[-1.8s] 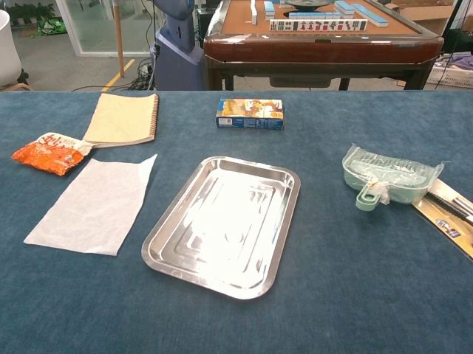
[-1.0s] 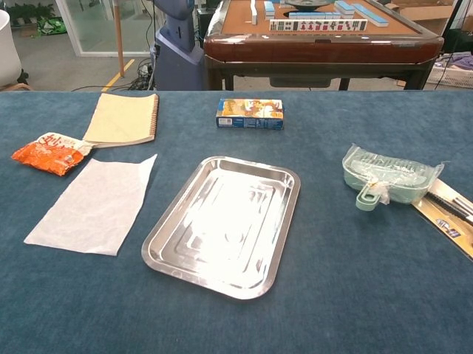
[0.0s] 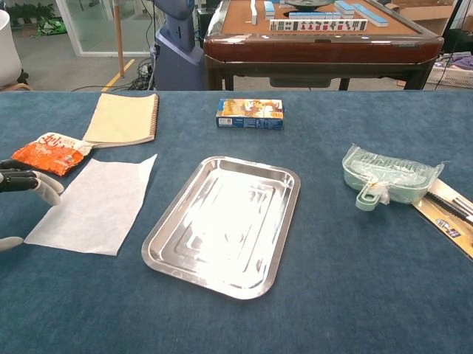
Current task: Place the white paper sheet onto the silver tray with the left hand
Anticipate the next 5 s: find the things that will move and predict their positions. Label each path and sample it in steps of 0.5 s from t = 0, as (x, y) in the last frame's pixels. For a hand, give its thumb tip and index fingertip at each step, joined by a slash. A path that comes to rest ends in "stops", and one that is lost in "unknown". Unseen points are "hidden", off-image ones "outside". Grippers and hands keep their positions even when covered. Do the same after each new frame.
white paper sheet: (97, 205) (97, 205) (100, 203) (111, 197) (124, 188) (133, 183) (136, 180) (142, 158) (192, 152) (229, 192) (228, 217)
left robot hand: (22, 240)/(58, 204) (24, 242)/(59, 206) (30, 243)/(63, 207) (46, 239)/(77, 203) (66, 225)/(93, 199) (82, 207)/(99, 199) (95, 192)/(102, 194) (121, 153)/(128, 153) (172, 143)/(180, 144) (198, 196)/(206, 197) (184, 225)/(195, 224)

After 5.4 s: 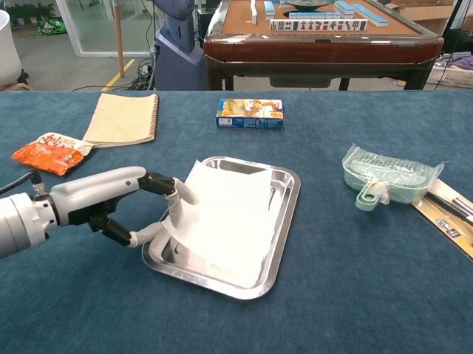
left robot hand: (162, 225)/(177, 224) (145, 199)/(162, 199) (135, 173)/(153, 173) (156, 167)/(172, 169) (171, 170)/(183, 173) (179, 171)/(190, 174) (184, 170)/(196, 173) (192, 171)/(201, 173) (187, 156)/(198, 155) (117, 128)/(132, 115) (20, 119)/(28, 99)

